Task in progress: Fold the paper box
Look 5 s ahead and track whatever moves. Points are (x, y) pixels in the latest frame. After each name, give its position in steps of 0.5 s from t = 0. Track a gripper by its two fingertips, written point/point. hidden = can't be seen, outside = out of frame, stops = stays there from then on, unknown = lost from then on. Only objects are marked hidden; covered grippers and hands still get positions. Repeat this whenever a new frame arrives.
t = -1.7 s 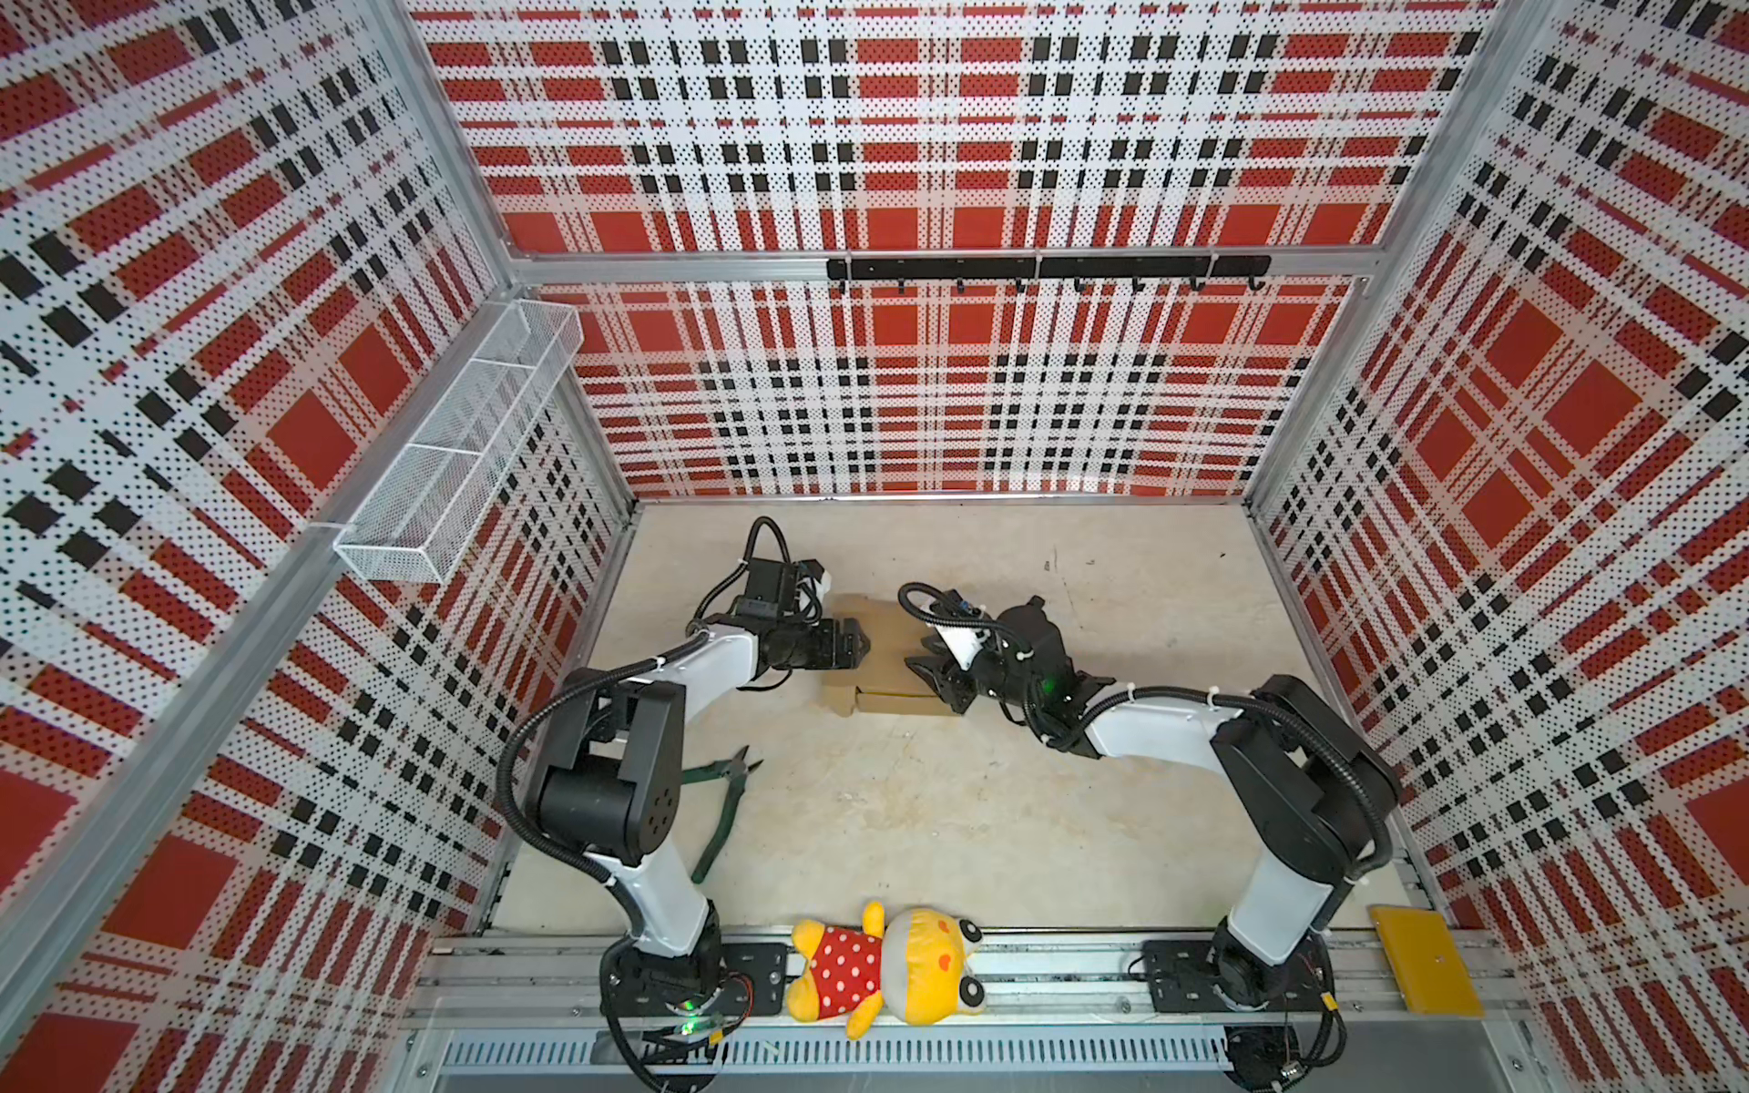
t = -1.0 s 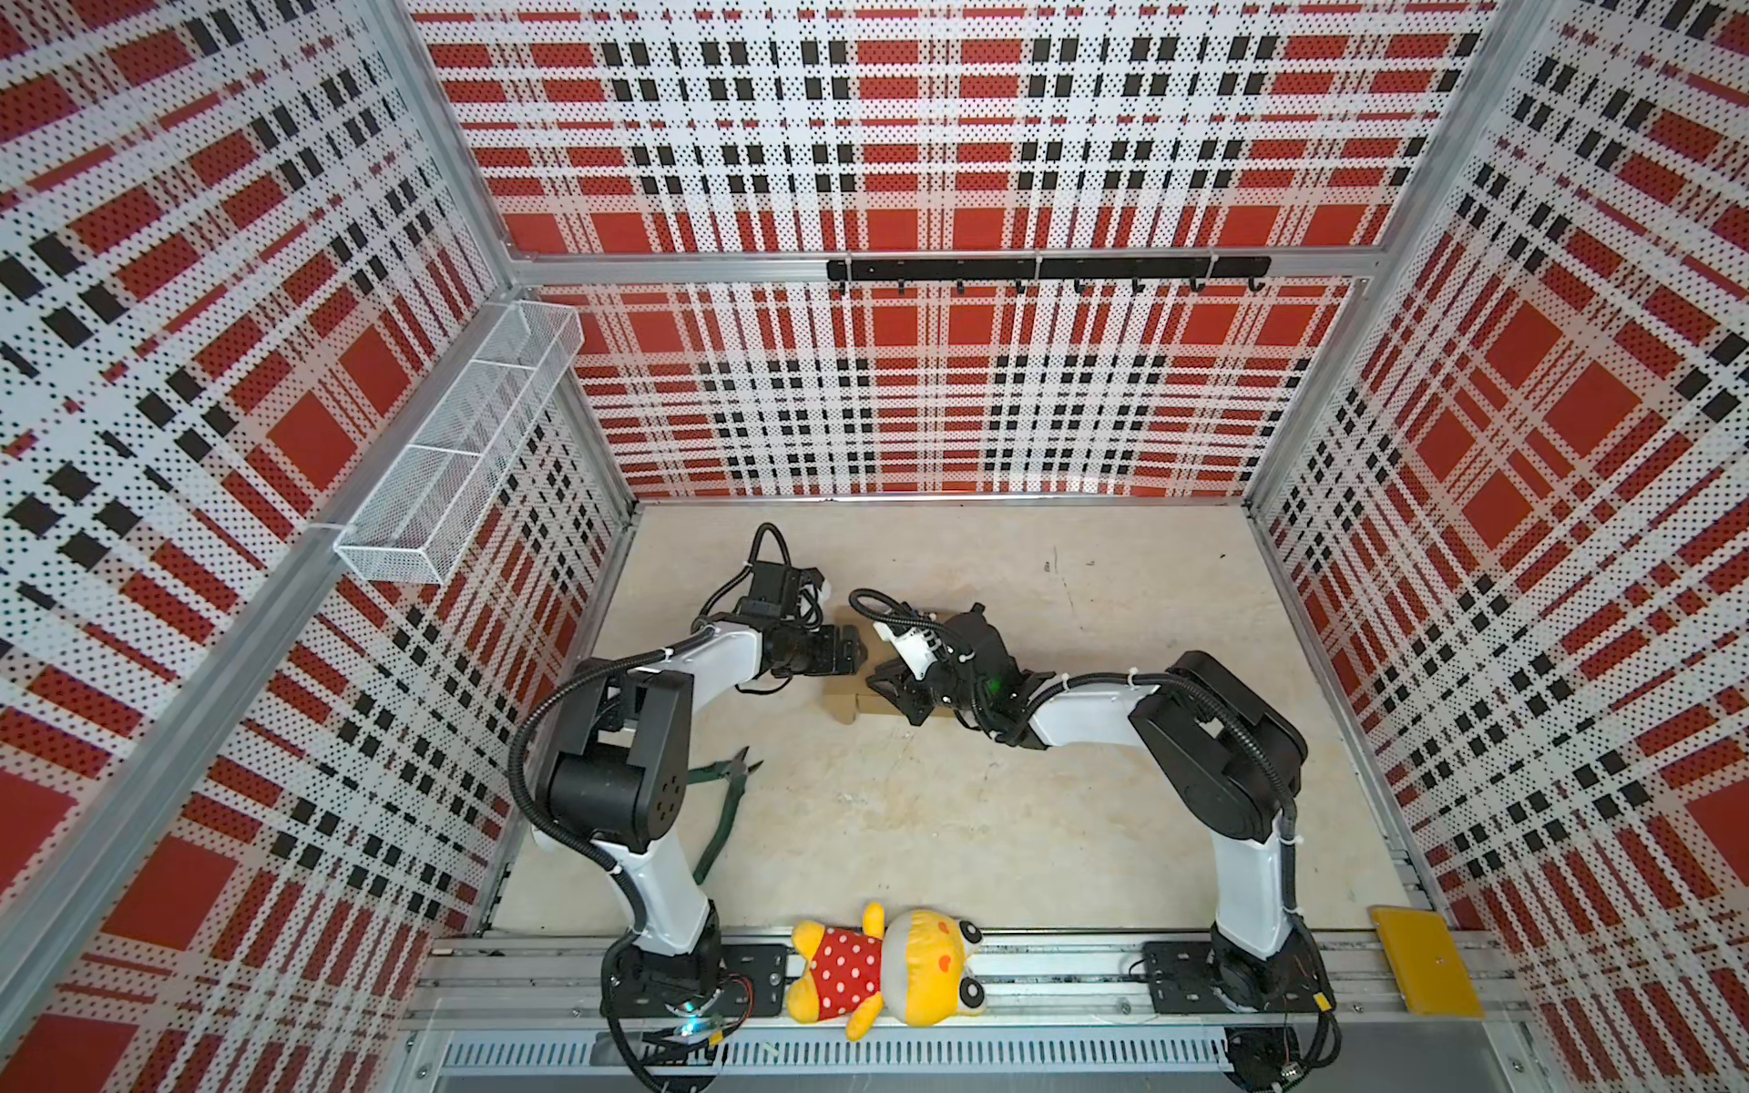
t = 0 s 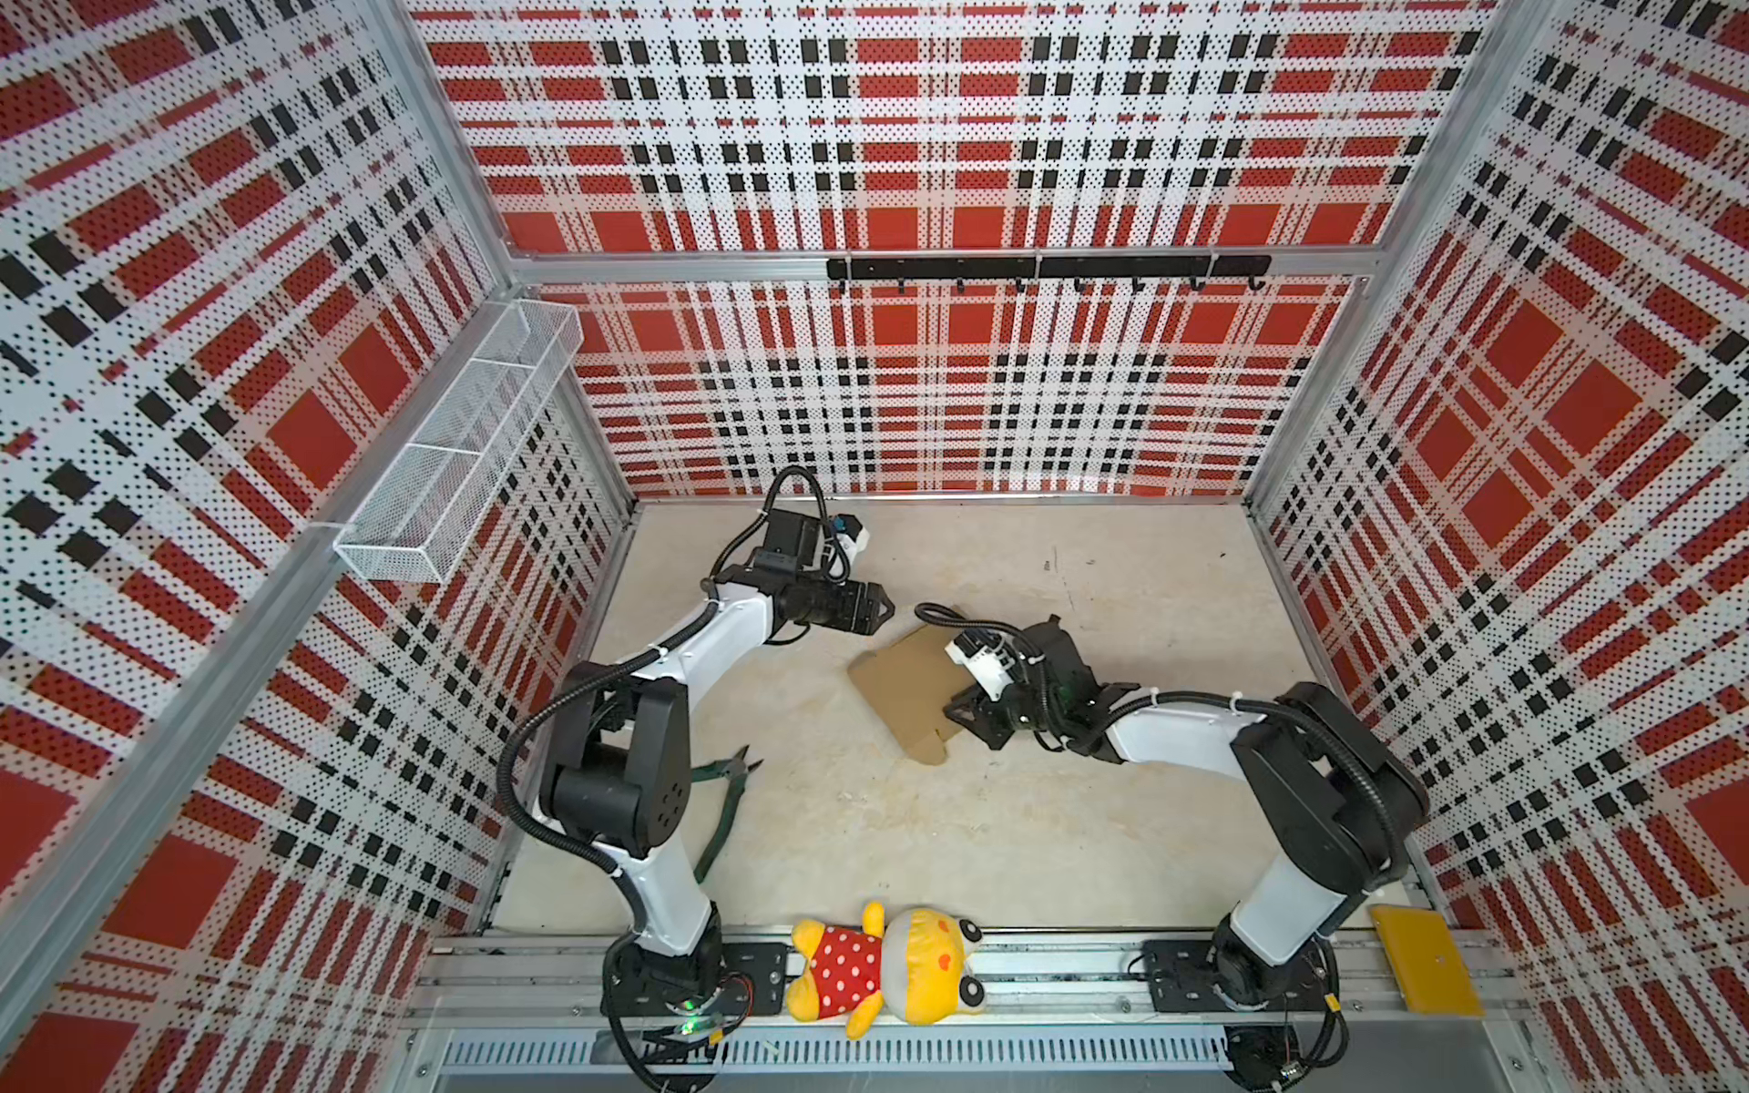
robot's left gripper: (855, 605)/(894, 613) (876, 635)/(905, 641) (886, 645)/(908, 648) stops
robot's right gripper: (946, 715)/(954, 706) (982, 705)/(997, 686) (1010, 717)/(1035, 664) (1013, 722)/(1028, 661) (1010, 730)/(1018, 670) (1004, 722)/(1012, 664) (995, 715)/(999, 658) (995, 715)/(990, 659) (996, 710)/(984, 655) (989, 702)/(979, 654) (979, 708)/(972, 669)

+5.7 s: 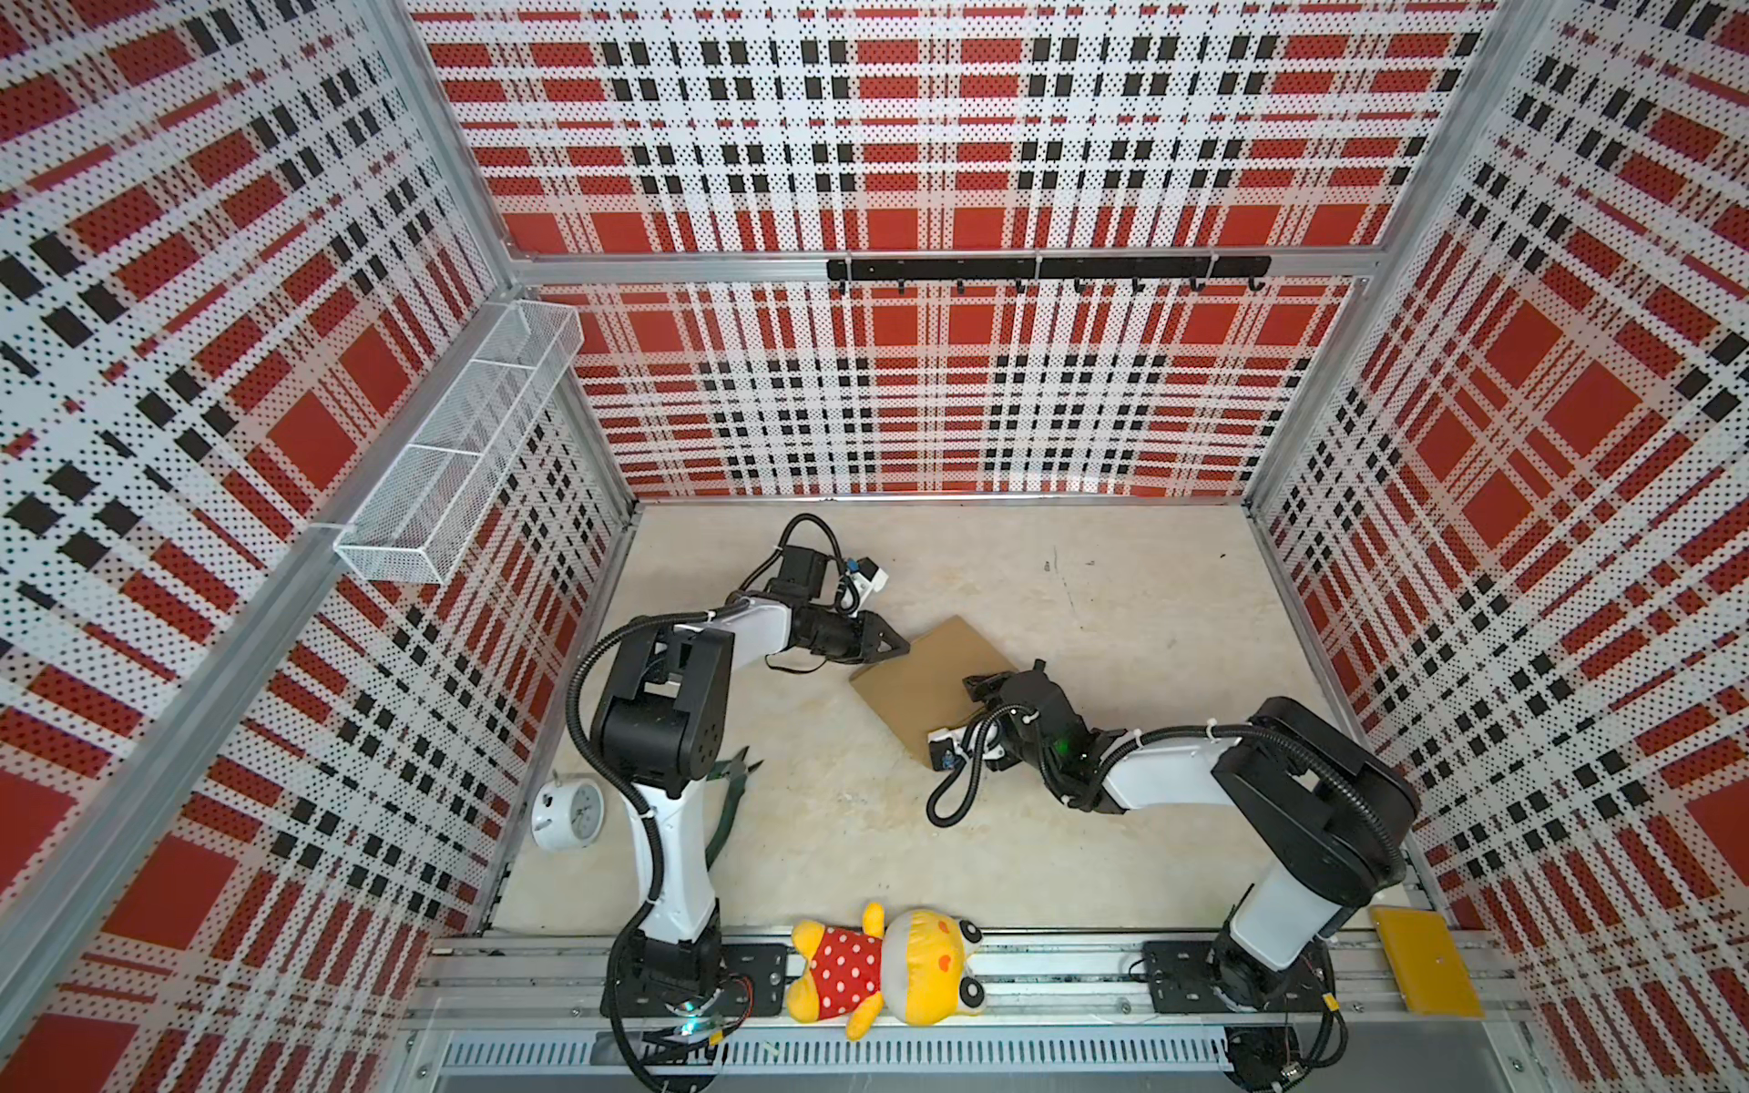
brown cardboard box: (935, 689) (932, 683) (926, 669) (916, 649) (907, 637) (902, 646) stops
robot's left gripper: (904, 651)/(911, 650) (902, 646)/(911, 644) (895, 634)/(908, 628) (852, 595)/(866, 587) (815, 566)/(838, 569) (797, 578)/(826, 584) (804, 588)/(839, 595) (820, 591)/(854, 599) (821, 588)/(854, 598) (826, 590)/(858, 602) (842, 591)/(863, 600)
robot's right gripper: (975, 725)/(966, 682) (972, 712)/(966, 675) (952, 693)/(957, 658) (947, 680)/(961, 648) (925, 675)/(944, 649) (912, 681)/(931, 655) (907, 685)/(932, 650) (930, 698)/(961, 653) (950, 695)/(972, 651) (974, 676)/(991, 633) (967, 656)/(981, 621)

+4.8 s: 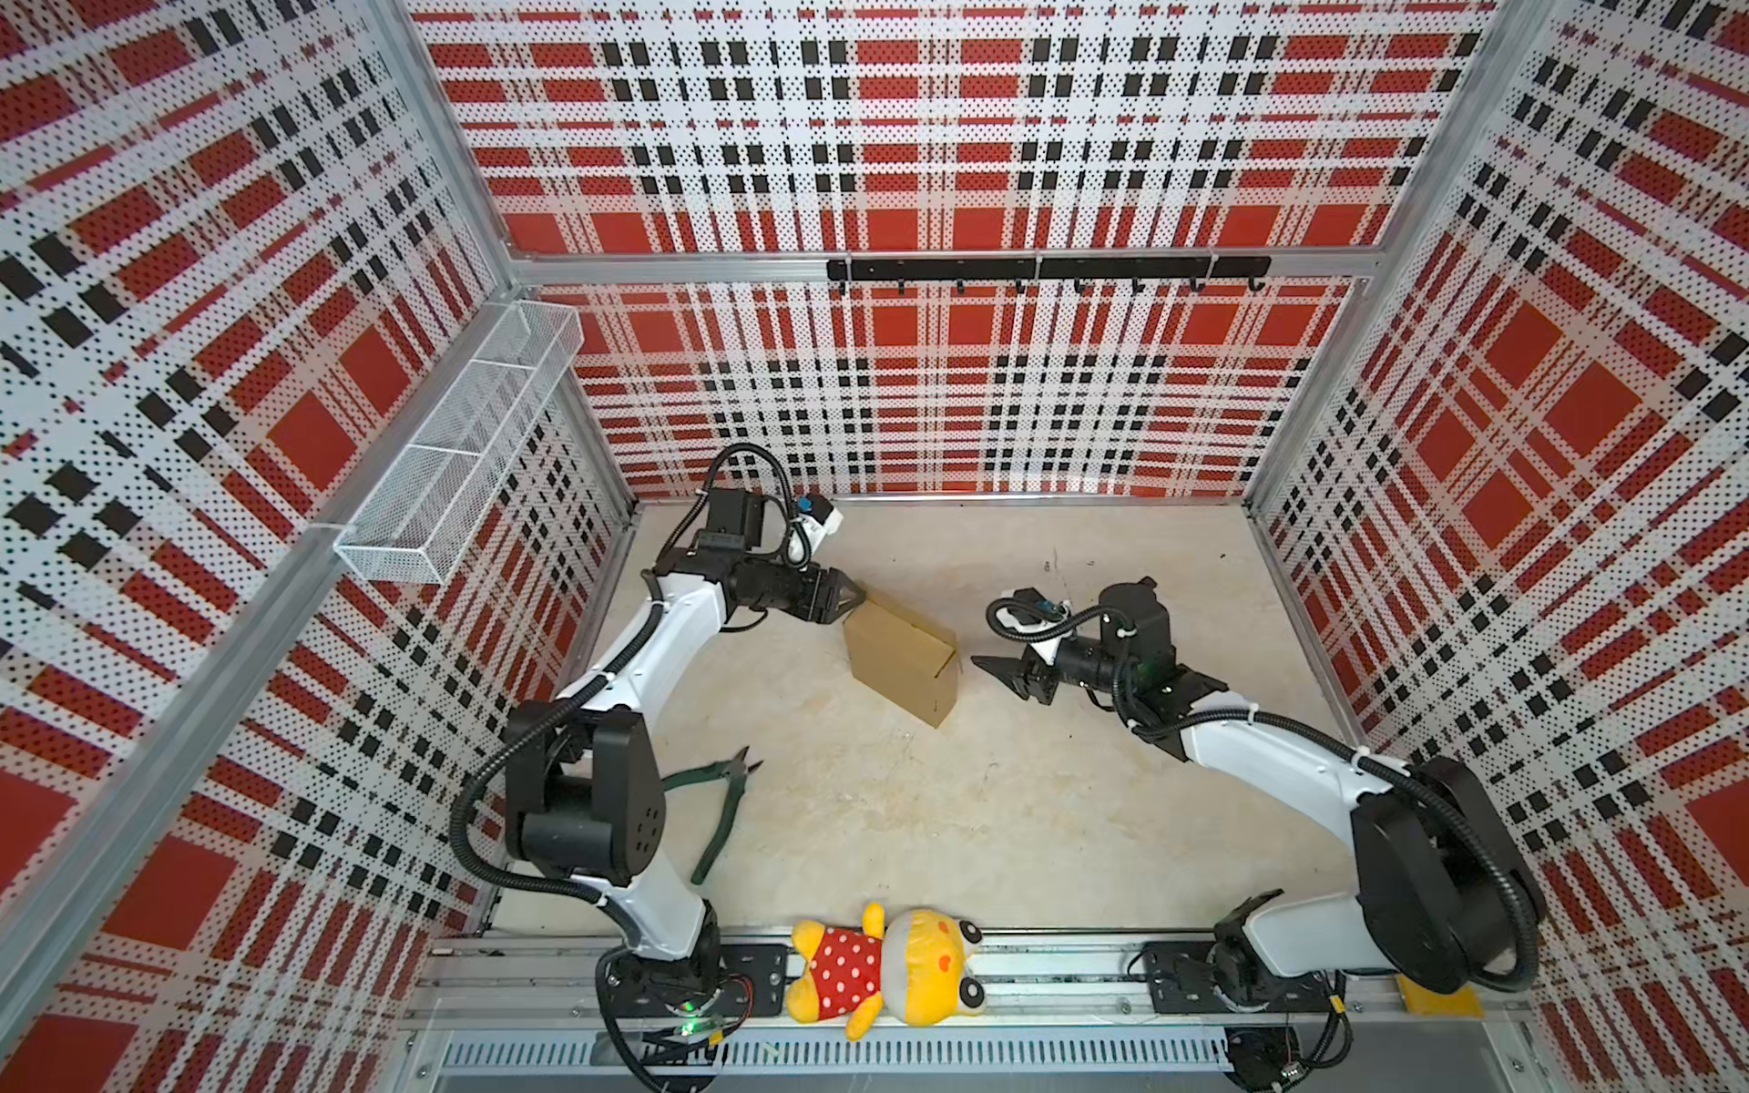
robot's right gripper: (973, 659)/(988, 623) (958, 661)/(970, 627) (949, 659)/(959, 630) (944, 663)/(954, 634) (947, 672)/(955, 641) (948, 671)/(956, 641) (950, 669)/(958, 638) (962, 678)/(970, 647) (959, 677)/(968, 646) (968, 668)/(979, 631) (977, 672)/(988, 640)

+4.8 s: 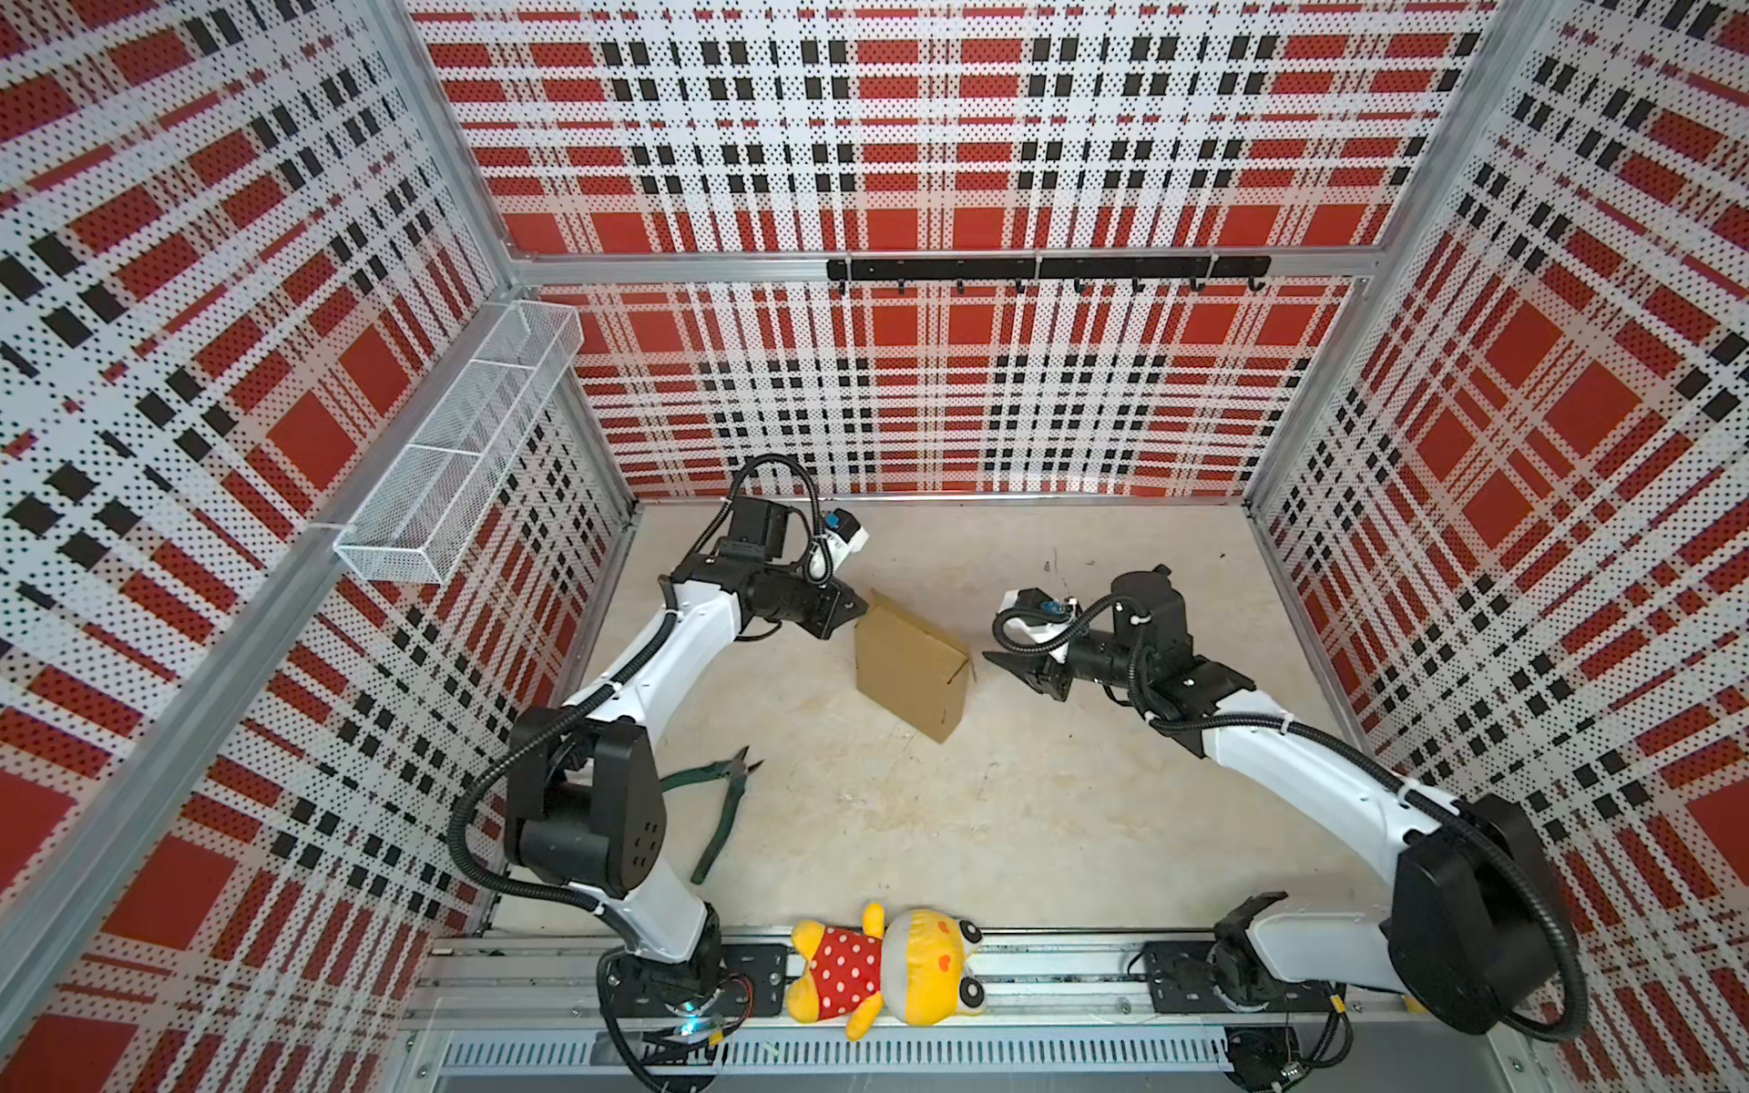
robot's right gripper: (984, 656)/(996, 622) (966, 682)/(975, 649) (956, 675)/(963, 650) stops

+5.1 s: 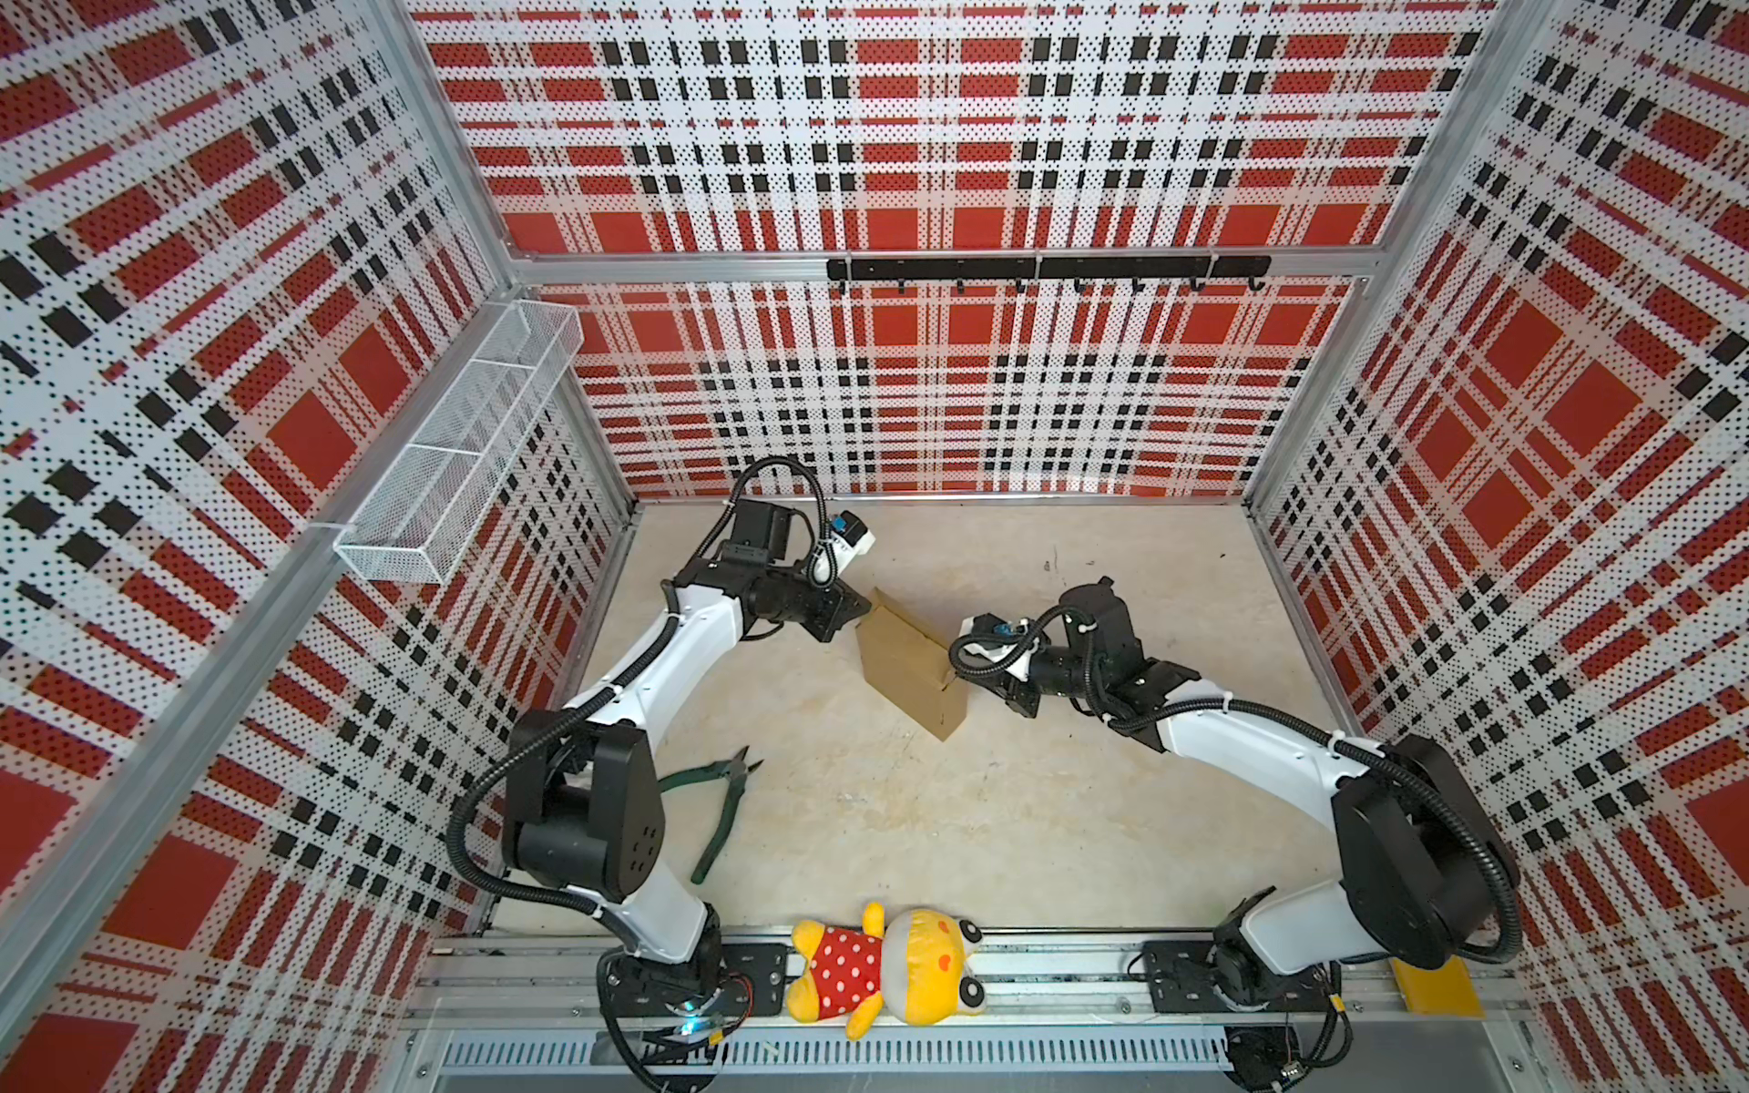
robot's right gripper: (958, 675)/(962, 656) (959, 677)/(964, 658) (960, 678)/(966, 656) (970, 671)/(984, 633) (942, 630)/(953, 613) (925, 634)/(931, 627) (925, 635)/(928, 631) stops

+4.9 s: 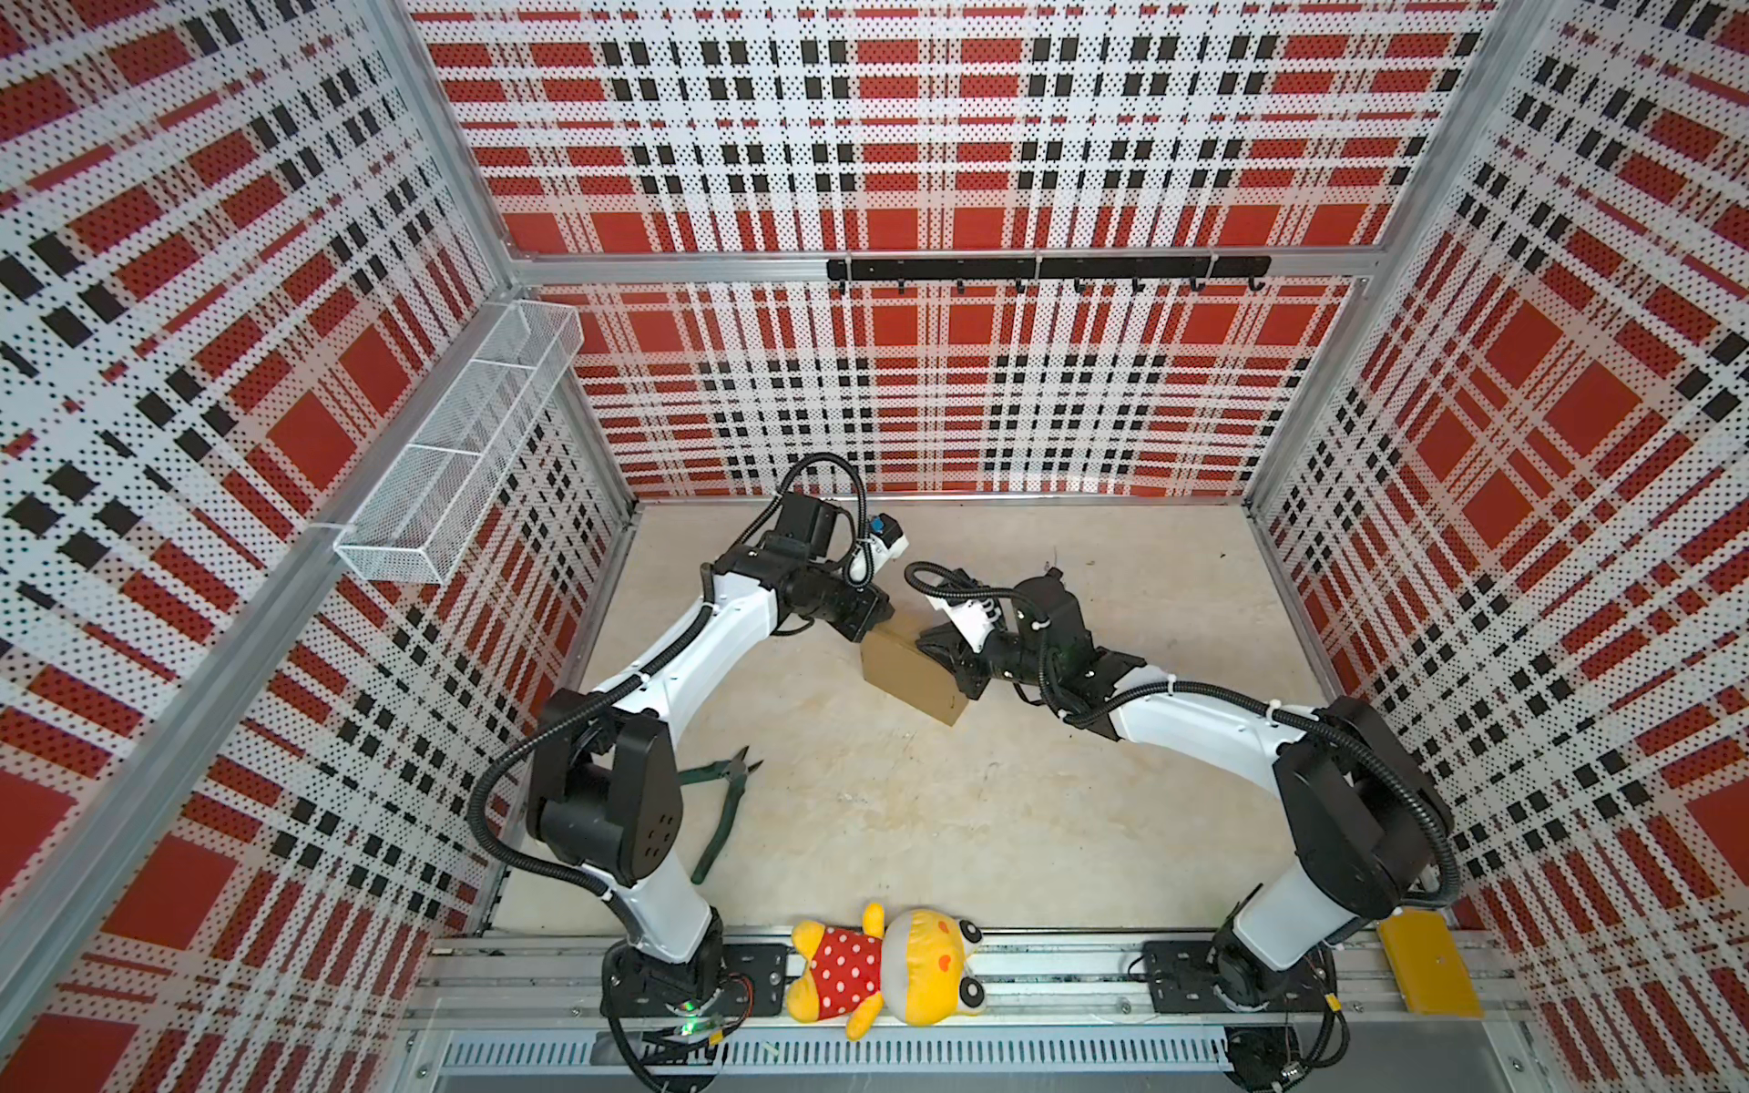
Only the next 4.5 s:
brown cardboard box: (915, 664) (917, 664) (918, 664) (918, 664) (912, 661) (906, 655) (906, 652) (907, 650) (924, 623) (937, 631)
robot's left gripper: (889, 614)/(891, 614) (892, 615)/(893, 616) (891, 617)/(892, 618) (889, 617)/(889, 617) (882, 612)/(896, 626) (833, 589)/(858, 606) (753, 602)/(808, 617) (734, 603)/(794, 614) (729, 595)/(792, 605) (728, 620)/(790, 629)
robot's right gripper: (920, 643)/(924, 638) (929, 642)/(932, 637) (938, 648)/(941, 644) (939, 648)/(943, 644) (943, 647)/(950, 637) (924, 612)/(949, 577) (897, 644)/(919, 605) (907, 647)/(918, 622) (933, 636)/(938, 605) (954, 663)/(953, 626)

